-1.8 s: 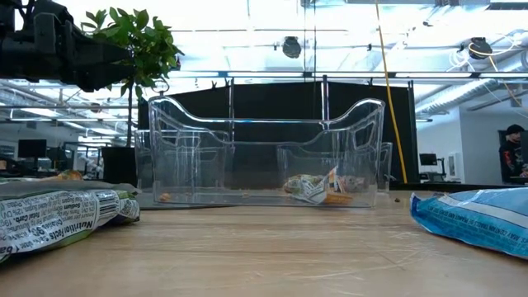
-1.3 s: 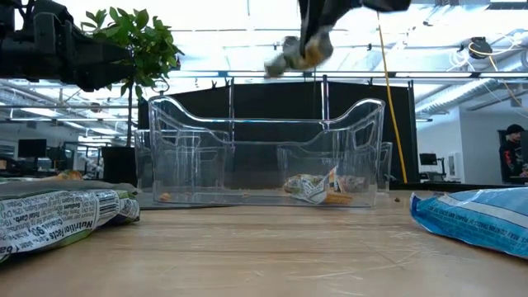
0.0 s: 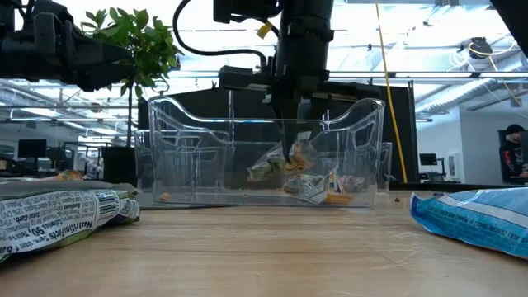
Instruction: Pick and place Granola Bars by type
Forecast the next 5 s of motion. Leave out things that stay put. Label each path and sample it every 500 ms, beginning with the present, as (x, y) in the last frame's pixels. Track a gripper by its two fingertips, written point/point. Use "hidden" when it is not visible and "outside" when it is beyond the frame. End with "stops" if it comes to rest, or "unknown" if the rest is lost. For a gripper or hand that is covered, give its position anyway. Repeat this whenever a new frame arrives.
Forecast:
orange Chewy granola bar: (282, 161) (281, 173) (281, 184) stops
robot's right gripper: (300, 151)/(300, 151) (292, 152)/(308, 153) (280, 132)/(305, 135) (275, 57)/(296, 65) outside outside outside outside outside outside/(472, 37) outside/(450, 168)

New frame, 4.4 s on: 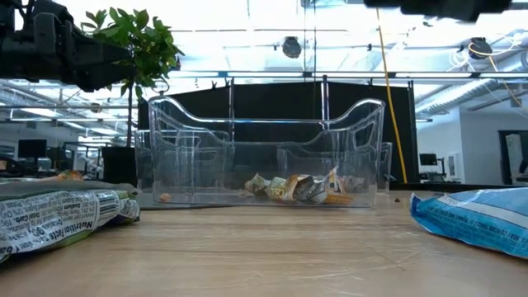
blue snack bar: (478, 219) (478, 219) (494, 221) (491, 225) hidden hidden hidden hidden hidden hidden hidden
robot's left gripper: (137, 70)/(130, 54) (137, 70)/(130, 54) (137, 70)/(130, 54) (137, 70)/(130, 54) (137, 70)/(130, 54) (137, 69)/(130, 49) (136, 54)/(116, 12) outside outside outside outside
robot's right gripper: outside outside/(437, 128) outside/(443, 224) (471, 229)/(463, 228) (397, 170)/(393, 170) (313, 43)/(311, 45) outside outside outside outside outside

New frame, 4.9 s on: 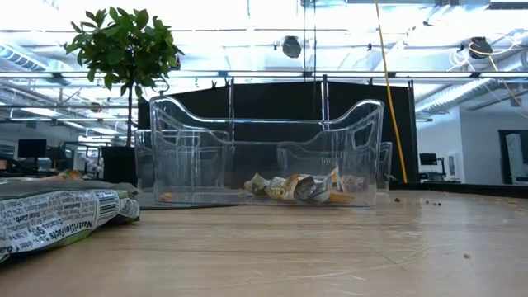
robot's right gripper: outside outside outside outside outside outside outside/(402, 20) outside/(409, 18) outside/(414, 23) outside/(414, 25) (426, 51)/(409, 75)

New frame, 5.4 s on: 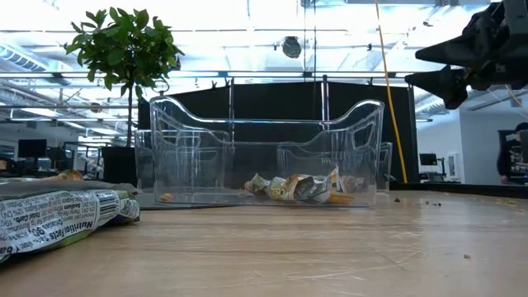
blue snack bar: hidden hidden hidden (188, 145) (180, 171) (189, 159) (180, 167) (166, 182) stops
orange Chewy granola bar: (45, 179) (45, 179) (45, 179) (45, 179) (45, 179) (35, 178) (27, 178) (19, 177) stops
clear plastic bin: (182, 162) (182, 162) (182, 162) (182, 162) (177, 161) (188, 147) (187, 150) (182, 158) stops
robot's left gripper: outside (227, 47)/(227, 46) (212, 131)/(212, 131) (199, 166)/(198, 166) (194, 175)/(192, 175) (197, 162)/(190, 158) (200, 121)/(192, 119) (203, 115)/(192, 115) (149, 111)/(124, 100) (82, 85)/(45, 45) (85, 47)/outside

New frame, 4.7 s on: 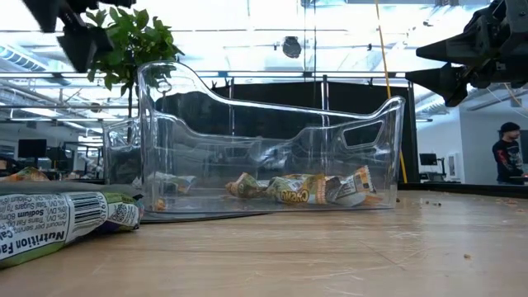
orange Chewy granola bar: (19, 177) (19, 177) (19, 177) (19, 177) (19, 177) (19, 177) (20, 177) (29, 163) (49, 94) (93, 38) (165, 16)
robot's left gripper: (87, 70)/(52, 27) (82, 49)/(38, 9) (89, 29)/outside (38, 84)/outside (20, 133)/outside (34, 174)/outside (36, 187)/outside (20, 189)/(8, 191) (64, 128)/(63, 128) (135, 20)/(135, 20) (194, 18)/(194, 17)

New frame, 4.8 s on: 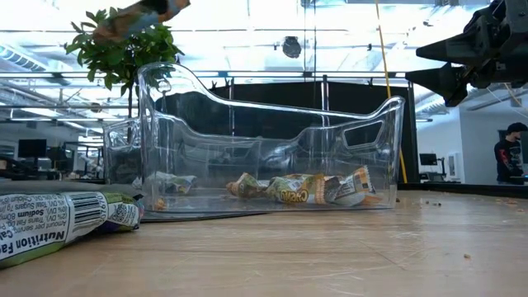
orange Chewy granola bar: (280, 187) (280, 187) (280, 187) (280, 187) (280, 187) (285, 187) (294, 187) stops
orange Chewy granola bar: (141, 17) (202, 14) (240, 30) (251, 78) (246, 124) (237, 164) (252, 184) stops
clear plastic bin: (264, 150) (264, 150) (264, 150) (264, 150) (264, 150) (268, 151) (276, 152) stops
robot's left gripper: (171, 16)/(171, 16) (224, 2)/(224, 2) (252, 21)/(252, 21) (271, 62)/(271, 62) (247, 134)/(247, 134) (261, 144)/(255, 145) (273, 140)/(242, 148) (284, 70)/(247, 84) (244, 29)/(229, 39) (158, 42)/(156, 35) (93, 44)/(83, 13)

